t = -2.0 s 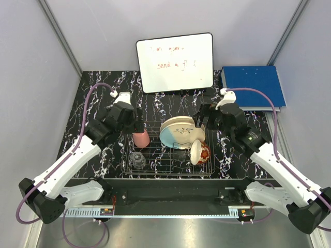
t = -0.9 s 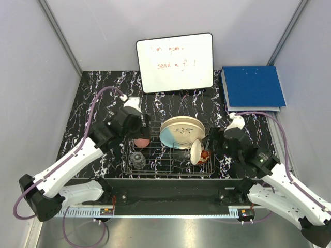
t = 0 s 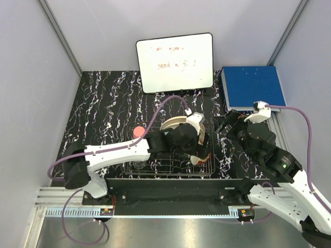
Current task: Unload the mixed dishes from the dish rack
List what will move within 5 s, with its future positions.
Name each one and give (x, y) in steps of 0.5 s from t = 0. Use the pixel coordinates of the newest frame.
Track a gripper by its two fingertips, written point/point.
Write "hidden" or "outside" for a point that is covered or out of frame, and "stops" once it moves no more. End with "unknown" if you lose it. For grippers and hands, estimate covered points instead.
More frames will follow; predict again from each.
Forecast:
red patterned bowl with cream interior: (200, 152) (200, 152) (200, 152) (202, 151) (194, 139) (169, 125) (163, 145) (169, 142) (175, 139) (182, 135) (199, 126)
robot's left gripper: (193, 144)/(210, 151) (198, 149)/(214, 155) (200, 154)/(210, 158) (207, 158)/(207, 158) (198, 150)/(198, 150) (178, 142)/(178, 142) (159, 160)/(159, 160) (164, 156)/(164, 156) (171, 152)/(170, 153) (174, 150)/(174, 151) (150, 102)/(161, 122)
robot's right gripper: (213, 117)/(231, 121) (212, 119)/(230, 123) (211, 120)/(228, 124) (211, 120)/(228, 124) (211, 119)/(229, 123) (205, 107)/(225, 110) (195, 114)/(215, 114) (184, 135)/(202, 132) (181, 143)/(192, 140) (188, 138)/(189, 138) (206, 127)/(208, 127)

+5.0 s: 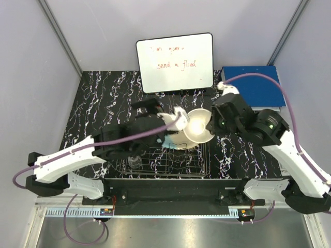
red patterned bowl with cream interior: (200, 126) (240, 112) (252, 116) (254, 121) (255, 120) (256, 119) hidden hidden hidden hidden (258, 119)
robot's left gripper: (146, 99)/(159, 118) (91, 98)/(117, 100) (109, 113)/(132, 115) (115, 117)/(137, 119) (116, 118)/(138, 120) (118, 119)/(140, 122) (129, 119)/(150, 125) (146, 113)/(162, 126) (165, 115)/(171, 133) (173, 116)/(176, 129) (176, 119)/(177, 127)
robot's right gripper: (209, 126)/(211, 126) (248, 120)/(249, 121) (254, 127)/(255, 129) (256, 132)/(257, 133) (258, 129)/(258, 130) (256, 122)/(261, 131) (231, 100)/(238, 108) (214, 116)/(224, 119) (212, 122)/(221, 124) (211, 121)/(220, 123) (209, 123)/(218, 124)

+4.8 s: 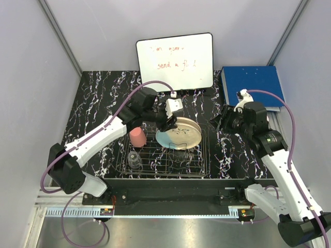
cream and blue plate: (178, 136) (178, 136) (178, 136) (178, 136) (178, 136) (178, 136) (178, 136) (178, 136) (178, 135) (176, 133) (176, 120)
robot's left gripper: (175, 118)/(177, 127) (176, 124)/(177, 130) (172, 117)/(177, 129) (172, 111)/(176, 122) (174, 123)/(176, 133) (175, 128)/(177, 137) (175, 122)/(177, 132) (176, 123)/(178, 132) (178, 129)/(178, 131) (177, 128)/(177, 130) (174, 115)/(175, 117)

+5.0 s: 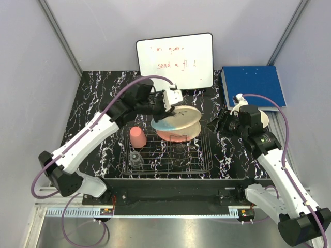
cream and blue plate: (176, 118) (179, 101) (184, 100) (187, 101) (187, 100) (202, 97) (226, 94) (224, 100) (218, 104) (212, 106) (208, 114)
robot's left gripper: (174, 111)/(175, 113) (170, 93)/(172, 95) (170, 89)/(171, 89) (173, 90)/(173, 90) (173, 89)/(173, 89) (135, 77)/(144, 76) (119, 88)/(131, 86) (119, 97)/(131, 95) (121, 99)/(133, 98) (123, 102)/(135, 100) (126, 104)/(138, 102)
robot's right gripper: (207, 125)/(215, 127) (210, 122)/(219, 124) (217, 118)/(225, 117) (207, 108)/(212, 108) (201, 102)/(202, 102) (214, 101)/(215, 102) (241, 98)/(241, 99) (235, 103)/(235, 104) (224, 109)/(224, 110) (219, 111)/(220, 112) (215, 120)/(217, 124)

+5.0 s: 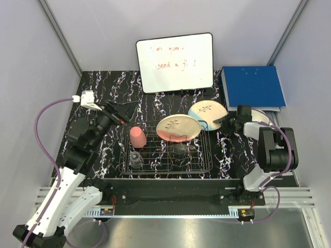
cream and pink plate: (178, 129) (178, 129) (178, 129) (178, 129) (178, 129) (178, 129) (180, 127) (175, 122) (173, 108) (175, 90) (185, 89)
robot's left gripper: (126, 104)/(138, 102) (127, 105)/(139, 103) (134, 104)/(147, 105) (155, 108)/(166, 122) (162, 105)/(171, 121) (168, 113)/(172, 124) (171, 119)/(172, 120) (166, 117)/(166, 118) (161, 104)/(162, 105) (155, 79)/(156, 80) (165, 86)/(166, 86)
robot's right gripper: (214, 122)/(217, 127) (213, 125)/(219, 136) (220, 105)/(228, 116) (219, 105)/(227, 113) (219, 112)/(226, 119) (217, 113)/(224, 120) (217, 113)/(224, 120) (216, 113)/(223, 120) (216, 113)/(223, 120) (214, 109)/(219, 114) (214, 103)/(217, 104)

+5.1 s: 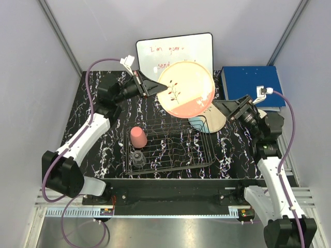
cream and pink plate: (186, 89) (194, 98) (195, 104) (223, 102) (224, 104) (214, 104) (209, 109) (207, 113) (207, 116) stops
robot's left gripper: (166, 87)/(167, 86) (175, 93)/(175, 93) (172, 97)/(179, 96) (134, 86)/(145, 88) (130, 96)/(143, 98) (132, 101)/(145, 102) (135, 104)/(148, 105) (136, 105)/(148, 105) (139, 108)/(152, 108) (132, 108)/(147, 107) (120, 116)/(137, 113)
robot's right gripper: (214, 101)/(216, 103) (206, 98)/(208, 100) (206, 101)/(207, 102) (232, 101)/(234, 102) (231, 103)/(233, 105) (219, 102)/(220, 103) (215, 109)/(217, 110) (212, 112)/(220, 120) (218, 112)/(229, 122) (216, 106)/(228, 113) (171, 133)/(184, 131)

